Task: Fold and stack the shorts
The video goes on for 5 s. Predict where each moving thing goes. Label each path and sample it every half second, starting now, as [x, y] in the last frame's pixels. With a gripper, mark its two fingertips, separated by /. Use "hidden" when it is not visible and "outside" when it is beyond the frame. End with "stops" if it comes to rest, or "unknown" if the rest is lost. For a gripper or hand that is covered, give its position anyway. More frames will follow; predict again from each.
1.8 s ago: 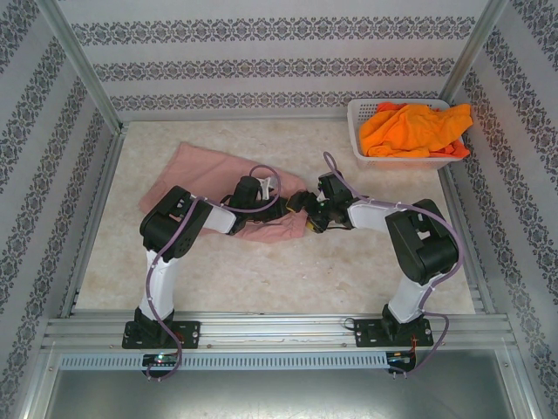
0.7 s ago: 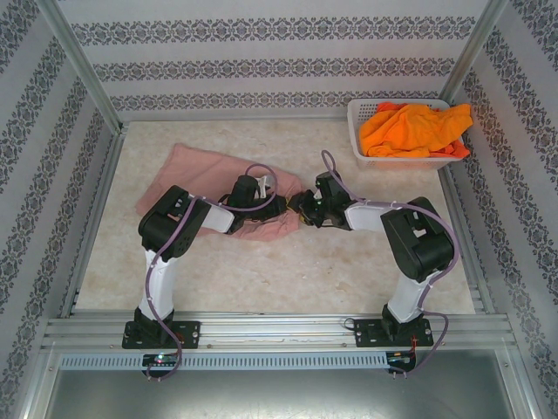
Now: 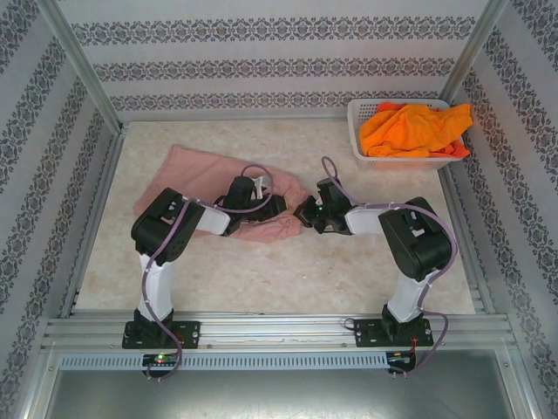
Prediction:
pink shorts: [217, 195] [258, 202] [299, 209] [319, 215] [310, 215] [302, 218] [297, 218] [296, 216] stops
robot's left gripper: [283, 205]/[286, 204] [248, 174]/[264, 170] [239, 189]/[256, 185] [244, 202]/[256, 199] [269, 221]/[271, 220] [272, 228]/[273, 228] [260, 225]/[268, 224] [246, 186]/[262, 183] [265, 191]/[280, 189] [272, 196]/[275, 196] [253, 189]/[253, 189]
robot's right gripper: [296, 215]/[296, 215] [333, 215]/[334, 215] [387, 190]/[387, 190] [361, 181]/[361, 181] [325, 178]/[325, 178] [294, 190]/[294, 190] [258, 200]/[278, 201] [286, 170]/[307, 183] [302, 204]/[321, 219] [302, 215]/[321, 231] [301, 219]/[320, 234]

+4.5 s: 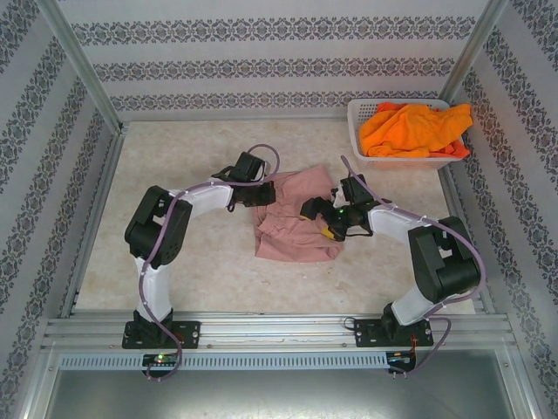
robot's left gripper: [272, 197]/[273, 197] [252, 191]/[252, 191] [242, 196]/[250, 193] [240, 206]/[252, 202] [252, 222]/[259, 220] [255, 225]/[255, 225] [248, 245]/[249, 244] [248, 194]/[261, 191] [259, 194]/[270, 189] [253, 200]/[265, 194] [248, 199]/[260, 194]
robot's right gripper: [302, 215]/[321, 231] [301, 219]/[319, 234] [297, 219]/[314, 234] [287, 180]/[306, 194] [280, 164]/[300, 178] [279, 162]/[297, 178] [279, 162]/[297, 179] [278, 144]/[296, 161] [292, 206]/[310, 223] [295, 223]/[311, 241] [294, 224]/[311, 242]

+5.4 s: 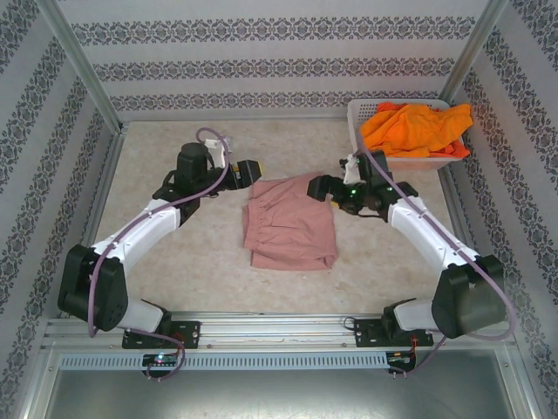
pink shorts: [289, 223] [290, 223] [291, 223] [307, 222] [350, 219] [398, 218] [410, 219] stops
robot's left gripper: [247, 170]/[262, 168] [262, 225]/[275, 221] [262, 224]/[275, 220] [257, 212]/[275, 208] [247, 201]/[269, 200] [240, 203]/[263, 201] [235, 204]/[258, 201] [234, 207]/[257, 204] [230, 207]/[253, 204] [228, 211]/[251, 208] [228, 211]/[251, 208]
robot's right gripper: [308, 192]/[330, 202] [318, 213]/[339, 218] [321, 221]/[334, 224] [335, 221]/[335, 221] [389, 210]/[390, 210] [438, 204]/[439, 204] [432, 197]/[460, 195] [394, 100]/[422, 114] [392, 114]/[413, 123] [402, 125]/[402, 126] [416, 75]/[416, 75]

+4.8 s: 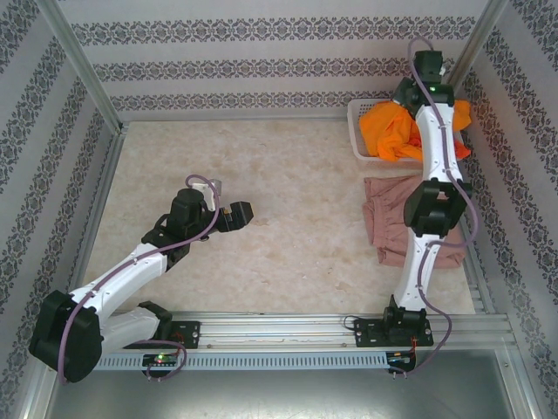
bright orange drawstring shorts: [408, 128] [395, 119] [366, 107] [252, 148] [224, 191] [220, 196] [219, 196] stops
robot's left gripper: [228, 211]/[251, 208] [228, 211]/[251, 208] [227, 211]/[250, 207] [220, 206]/[244, 203] [213, 203]/[239, 201] [206, 228]/[227, 223] [208, 255]/[228, 253] [201, 254]/[217, 254] [205, 247]/[205, 247] [204, 222]/[204, 222] [205, 223]/[205, 223]
robot's right gripper: [409, 98]/[410, 98] [414, 60]/[414, 60] [366, 37]/[367, 37] [287, 82]/[306, 81] [294, 173]/[318, 168] [287, 185]/[308, 186] [297, 187]/[318, 190] [296, 189]/[317, 193] [292, 193]/[311, 198] [292, 199]/[308, 205] [296, 201]/[308, 206]

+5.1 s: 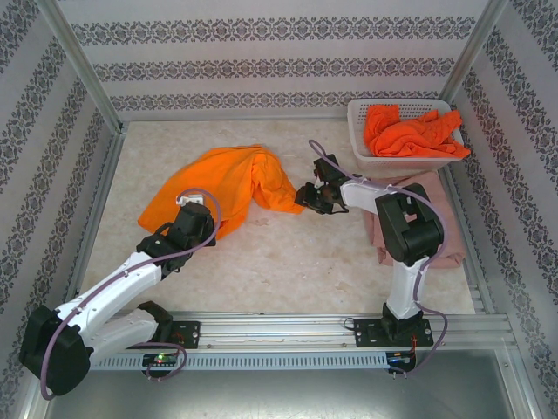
bright orange drawstring shorts: [219, 192] [232, 189] [241, 191] [249, 195] [258, 198] [259, 198] [259, 198] [259, 198] [257, 181] [245, 167] [243, 172]
robot's left gripper: [205, 223]/[205, 223] [194, 197]/[194, 197] [164, 113]/[164, 113] [194, 122]/[213, 118] [216, 197]/[235, 195] [207, 240]/[227, 236] [207, 248]/[226, 244] [223, 237]/[224, 237] [200, 165]/[200, 165] [135, 90]/[135, 90] [146, 60]/[147, 60]
robot's right gripper: [298, 202]/[308, 206] [307, 183]/[308, 183] [319, 139]/[319, 139] [321, 151]/[321, 151] [334, 167]/[334, 167] [335, 172]/[335, 172] [339, 174]/[339, 174] [339, 174]/[339, 174] [343, 161]/[343, 161] [354, 134]/[354, 134] [344, 133]/[345, 133]

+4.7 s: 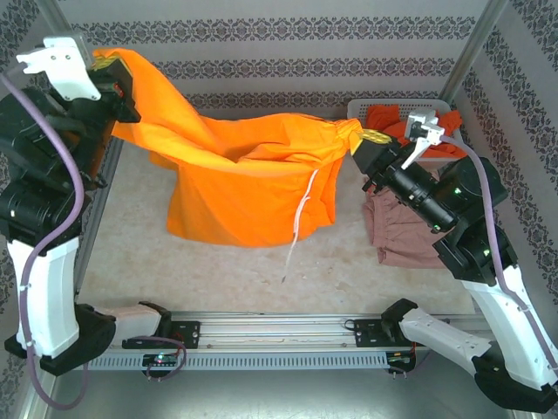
bright orange drawstring shorts: [239, 166] [247, 177] [256, 189] [259, 194] stops
robot's left gripper: [119, 57]/[120, 57] [173, 108]/[173, 108] [200, 132]/[201, 132] [180, 124]/[196, 109] [197, 204]/[214, 189] [202, 227]/[220, 213] [182, 255]/[198, 240] [184, 258]/[197, 248] [194, 246]/[194, 246] [195, 233]/[195, 233] [196, 233]/[196, 233]
robot's right gripper: [353, 133]/[353, 133] [339, 149]/[339, 149] [325, 141]/[327, 142] [323, 97]/[335, 118] [296, 149]/[316, 163] [290, 186]/[312, 198] [315, 188]/[336, 203] [327, 192]/[347, 208] [330, 194]/[351, 210] [335, 208]/[348, 220] [336, 206]/[344, 215]

